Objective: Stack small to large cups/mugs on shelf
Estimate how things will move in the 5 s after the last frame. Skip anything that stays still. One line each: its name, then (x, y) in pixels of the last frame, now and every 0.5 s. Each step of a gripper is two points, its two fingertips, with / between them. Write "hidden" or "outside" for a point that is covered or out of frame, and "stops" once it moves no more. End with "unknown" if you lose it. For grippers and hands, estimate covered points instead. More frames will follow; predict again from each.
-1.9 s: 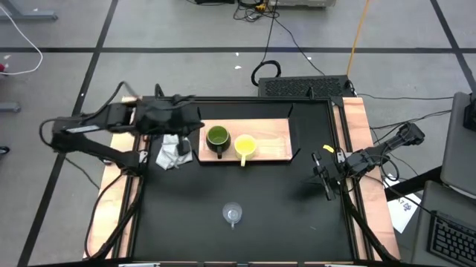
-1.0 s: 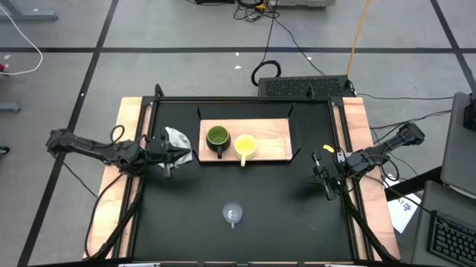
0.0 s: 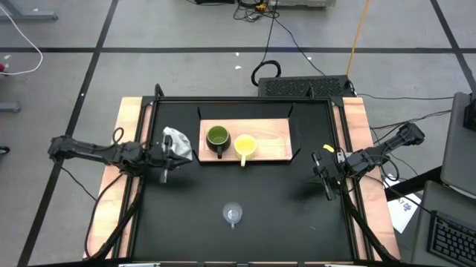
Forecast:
right gripper: (301, 181)/(302, 182) (301, 181)/(302, 182) (299, 181)/(300, 183) (290, 186)/(291, 188) (270, 196)/(271, 197) (252, 198)/(253, 200) (234, 203)/(237, 208) (228, 204)/(234, 214) (228, 203)/(236, 215) (229, 205)/(237, 217) (230, 206)/(239, 218)

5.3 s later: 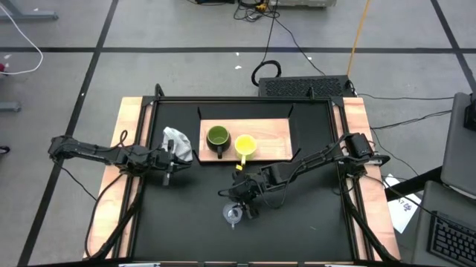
clear plastic cup: (232, 214) (233, 214) (233, 214) (235, 214) (238, 212) (242, 209) (253, 205) (262, 192) (268, 175) (273, 159) (272, 151)
right gripper: (231, 207)/(240, 218) (232, 208)/(242, 219) (233, 209)/(242, 218) (233, 210)/(241, 218) (235, 208)/(240, 215) (239, 204)/(244, 211) (249, 196)/(254, 205) (259, 180)/(263, 191) (267, 163)/(270, 175) (270, 147)/(272, 158) (269, 140)/(271, 151)

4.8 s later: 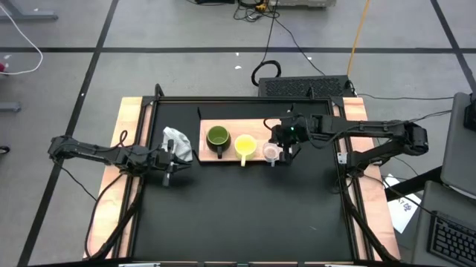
right gripper: (269, 142)/(271, 152) (269, 139)/(271, 150) (267, 139)/(270, 150) (267, 140)/(270, 151) (266, 139)/(268, 150) (265, 137)/(266, 148) (265, 135)/(266, 146) (268, 136)/(270, 147) (267, 136)/(271, 149) (267, 137)/(270, 149) (268, 131)/(270, 141)

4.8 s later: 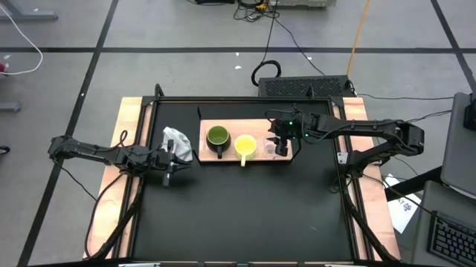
right gripper: (266, 139)/(270, 149) (275, 126)/(275, 134) (292, 139)/(294, 142) (300, 149)/(300, 150) (305, 153)/(305, 154) (299, 159)/(299, 161) stops

